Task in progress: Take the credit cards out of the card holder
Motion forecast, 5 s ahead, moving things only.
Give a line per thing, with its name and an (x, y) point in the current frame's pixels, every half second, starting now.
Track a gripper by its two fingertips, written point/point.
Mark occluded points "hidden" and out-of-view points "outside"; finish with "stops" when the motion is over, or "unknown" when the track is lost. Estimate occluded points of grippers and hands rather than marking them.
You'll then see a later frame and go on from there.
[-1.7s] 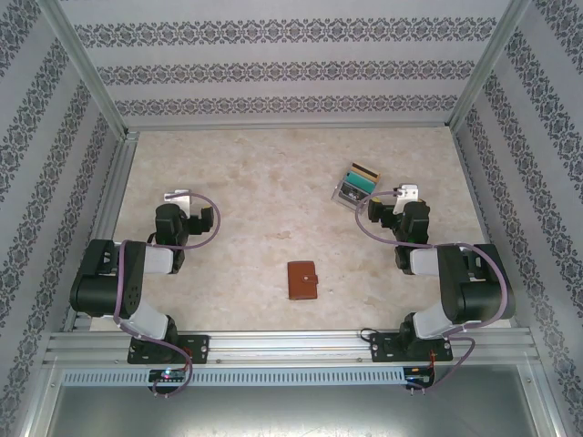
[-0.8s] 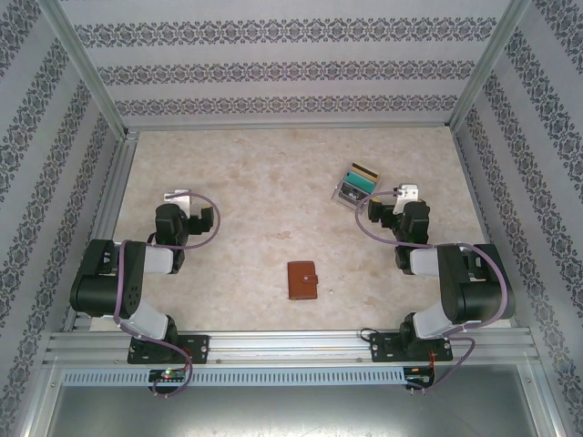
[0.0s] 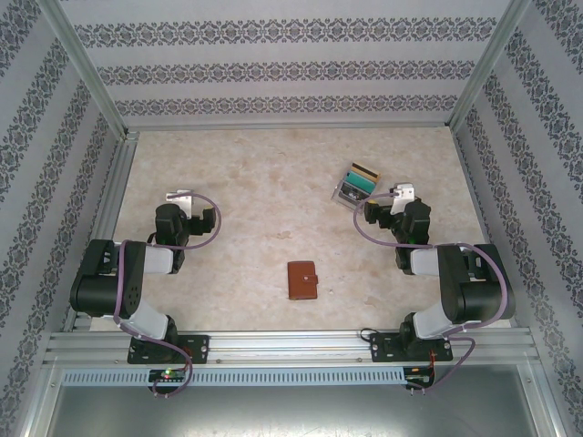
brown leather card holder: (302, 280) (302, 280) (302, 280) (302, 280) (302, 280) (298, 277) (295, 275) (290, 272) (286, 271) stops
robot's left gripper: (178, 206)/(208, 208) (167, 174)/(199, 171) (181, 202)/(208, 189) (205, 232)/(231, 219) (201, 234)/(228, 221) (203, 236)/(230, 223) (217, 238)/(237, 228) (250, 245)/(250, 245) (275, 256)/(275, 256) (281, 261)/(281, 261) (271, 259)/(279, 255)
robot's right gripper: (372, 199)/(402, 197) (384, 186)/(416, 189) (355, 182)/(386, 189) (302, 257)/(325, 250) (302, 280)/(315, 275) (300, 282)/(312, 277) (305, 277)/(305, 277) (297, 269)/(297, 269) (290, 269)/(291, 269) (296, 267)/(296, 267) (308, 262)/(309, 262)

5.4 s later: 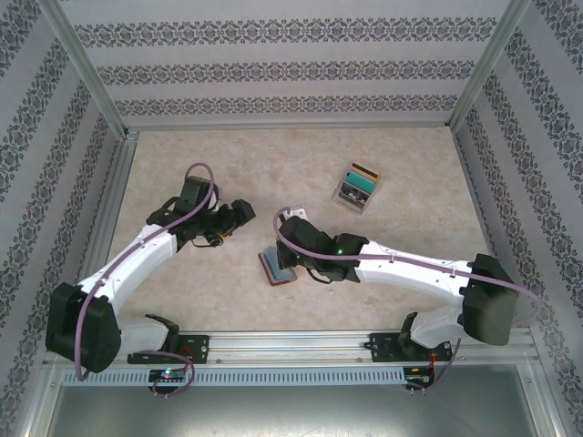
robot's left gripper: (233, 232)/(253, 218) (230, 240)/(251, 225) (240, 246)/(259, 234) (256, 254)/(271, 246) (263, 261)/(277, 255) (263, 262)/(277, 256) (274, 260)/(290, 251) (270, 259)/(289, 251) (262, 259)/(281, 252) (265, 261)/(284, 254) (266, 260)/(290, 251)
robot's right gripper: (282, 245)/(283, 245) (319, 250)/(320, 250) (311, 258)/(327, 257) (316, 266)/(316, 266) stops

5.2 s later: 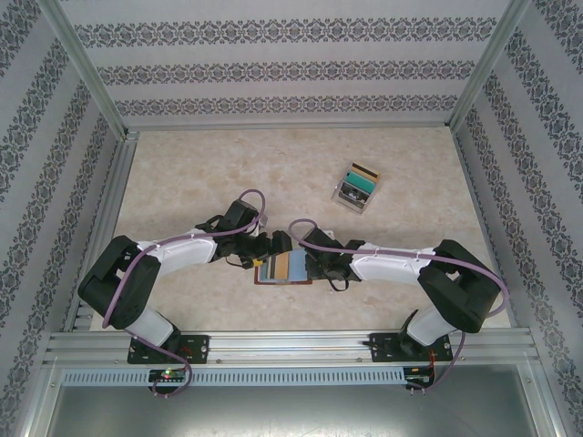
orange credit card: (278, 266) (275, 266) (274, 266) (274, 266) (275, 266) (275, 266) (280, 266) (281, 265) (292, 263) (306, 262) (322, 222)
robot's left gripper: (267, 260)/(291, 251) (261, 259)/(284, 251) (259, 259)/(265, 257) (262, 266)/(265, 265) (263, 266)/(265, 265) (264, 266)/(265, 266) (264, 266)/(264, 266) (264, 266)/(265, 266) (264, 266)/(265, 266) (265, 265)/(265, 265) (262, 243)/(270, 240)
robot's right gripper: (314, 267)/(318, 267) (312, 254)/(321, 254) (291, 251)/(296, 252) (286, 259)/(290, 260) (282, 262)/(286, 263) (285, 264)/(285, 264) (291, 263)/(291, 263) (287, 262)/(292, 264) (289, 261)/(290, 262) (307, 259)/(308, 259) (320, 224)/(321, 224)

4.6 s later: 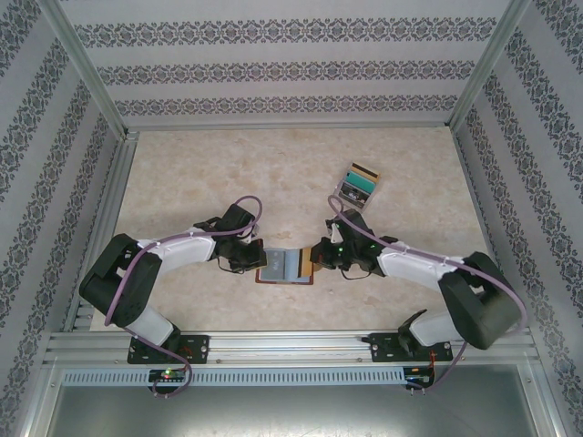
orange credit card: (309, 261) (325, 212) hidden hidden hidden hidden hidden hidden hidden hidden hidden
robot's left gripper: (265, 265)/(265, 265) (258, 233)/(273, 229) (240, 220)/(269, 214) (239, 221)/(268, 216) (240, 216)/(270, 212) (239, 215)/(269, 212) (238, 215)/(268, 212) (237, 212)/(267, 208) stops
robot's right gripper: (310, 258)/(311, 258) (326, 210)/(327, 210) (343, 173)/(343, 172) (352, 172)/(353, 172) (364, 169)/(364, 168) (360, 170)/(361, 169) (362, 164)/(362, 164) (364, 166)/(364, 166) (360, 171)/(361, 171) stops

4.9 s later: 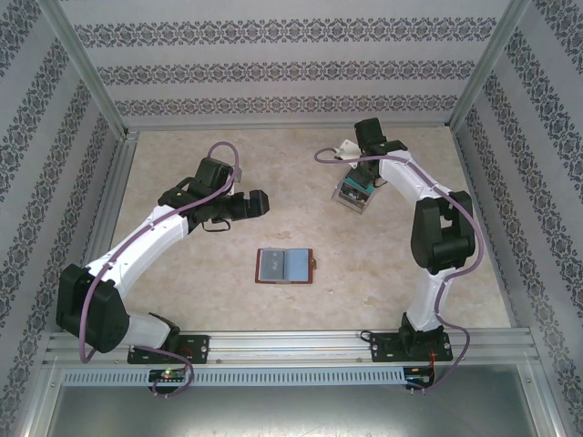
robot's left gripper: (235, 211)/(265, 206) (234, 210)/(263, 205) (235, 211)/(264, 205) (235, 211)/(264, 205) (234, 214)/(263, 209) (241, 232)/(260, 227) (249, 248)/(260, 244) (259, 256)/(267, 253) (262, 259)/(269, 256) (263, 262)/(271, 259) (265, 264)/(274, 261)
robot's right gripper: (362, 172)/(363, 172) (361, 177)/(365, 172) (366, 176)/(372, 170) (370, 174)/(377, 167) (368, 170)/(379, 163) (328, 196)/(339, 193) (297, 251)/(303, 250) (303, 260)/(306, 260) (308, 265)/(314, 264) (311, 269)/(315, 269) (311, 269)/(315, 269)

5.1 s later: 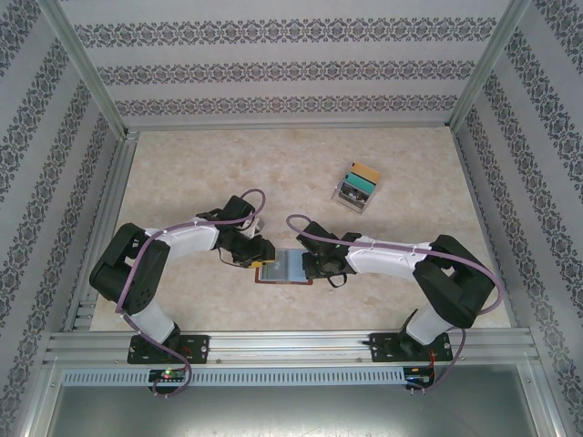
black VIP credit card: (274, 265) (277, 265) (279, 264) (277, 264) (277, 264) (277, 264) (277, 264) (282, 264) (280, 264) (293, 260) (317, 232)
robot's left gripper: (266, 264)/(275, 261) (268, 264)/(281, 259) (268, 262)/(291, 254) (266, 261)/(289, 253) (268, 257)/(271, 257) (265, 263)/(267, 262) stops
robot's right gripper: (311, 270)/(315, 269) (310, 270)/(315, 269) (309, 270)/(316, 269) (313, 257)/(322, 258) (294, 251)/(298, 252) (285, 258)/(290, 260) (284, 261)/(287, 262) (293, 262)/(293, 262) (287, 261)/(290, 263) (299, 257)/(300, 257) (324, 244)/(325, 244)

